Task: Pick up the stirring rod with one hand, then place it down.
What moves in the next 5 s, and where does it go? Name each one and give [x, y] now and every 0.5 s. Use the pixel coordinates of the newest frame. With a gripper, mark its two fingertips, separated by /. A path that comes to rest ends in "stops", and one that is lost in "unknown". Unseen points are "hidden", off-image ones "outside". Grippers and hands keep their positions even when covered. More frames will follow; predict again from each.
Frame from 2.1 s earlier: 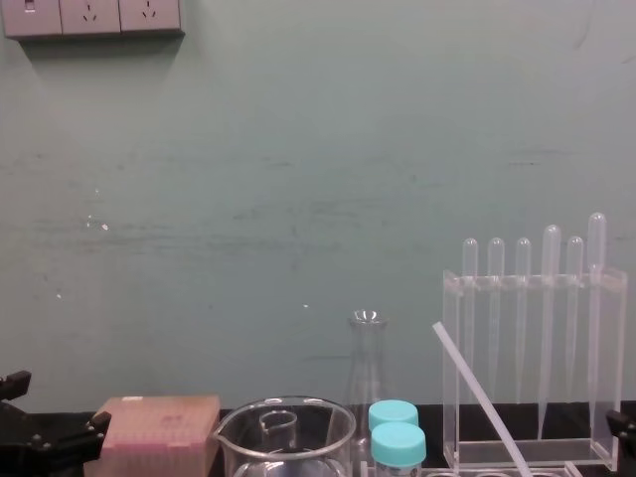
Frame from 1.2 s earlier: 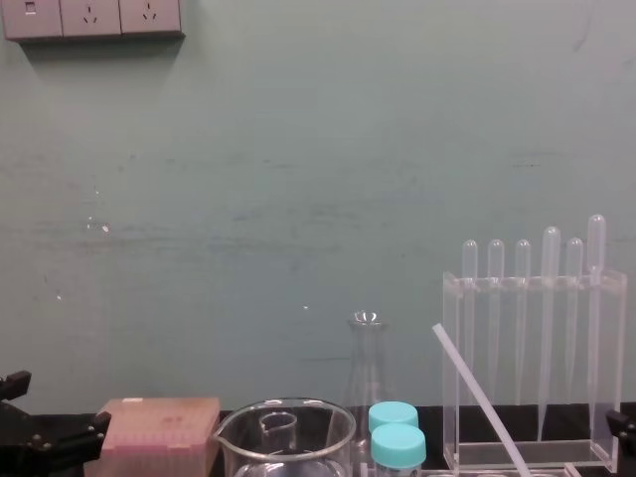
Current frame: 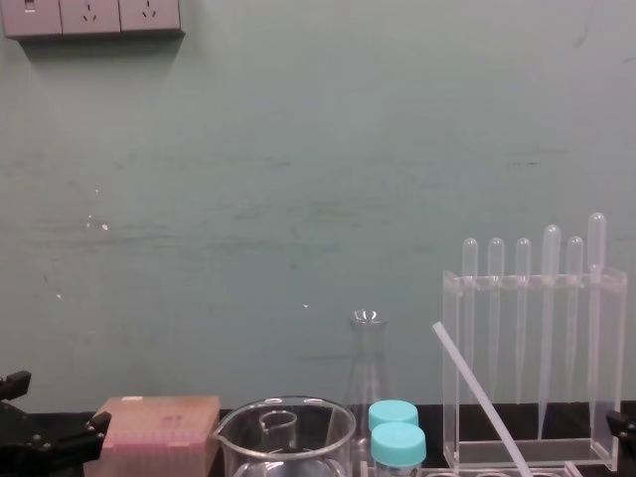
white stirring rod: [504, 438] [504, 438] [504, 438] [504, 438] [504, 438] [504, 438] [506, 438] [507, 436] [506, 435] [506, 434] [503, 379]
right black gripper: [612, 420]/[634, 386] [594, 334]/[634, 308] [566, 275]/[622, 257] [497, 325]/[553, 308] [428, 376]/[483, 358] [416, 392]/[471, 375] [420, 393]/[471, 376] [431, 395]/[462, 383] [446, 391]/[454, 387] [446, 390]/[454, 386] [452, 321]/[460, 318]

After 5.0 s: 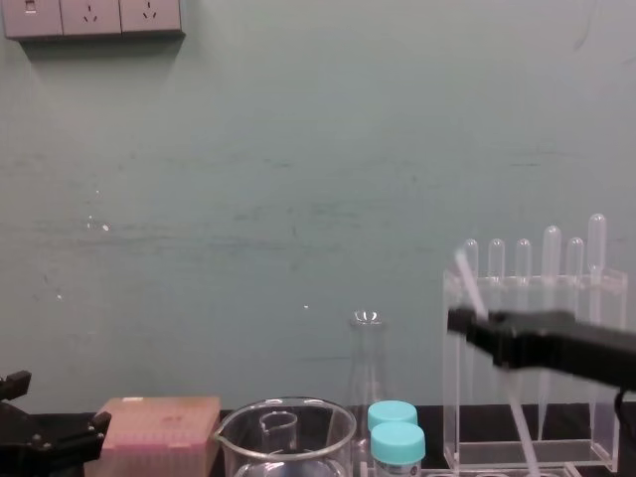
white stirring rod: [503, 379] [517, 288] [534, 324] stops
right black gripper: [452, 321]/[460, 318] [473, 227]/[483, 223] [489, 261]/[500, 256] stops

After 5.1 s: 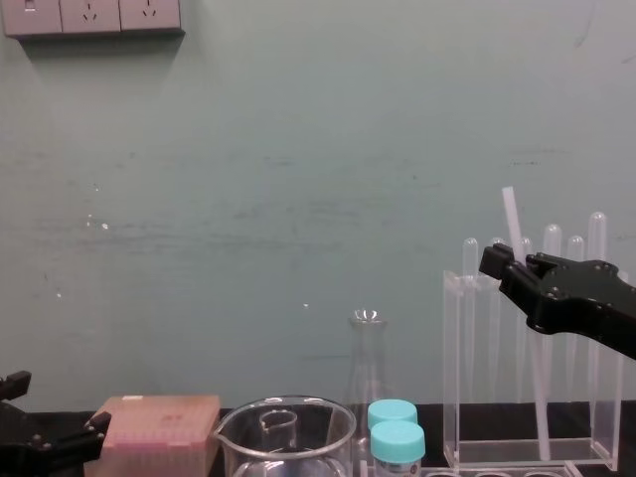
white stirring rod: [531, 324] [526, 338] [520, 373] [515, 407] [511, 420] [509, 429] [508, 437] stops
right black gripper: [485, 260]/[496, 255] [477, 273]/[488, 269] [470, 311]/[480, 307] [463, 349]/[473, 344] [457, 363]/[471, 356] [446, 364]/[475, 350] [459, 344]/[505, 323] [491, 307]/[551, 283] [528, 308]/[598, 281] [560, 400]/[632, 372] [558, 396]/[631, 368]

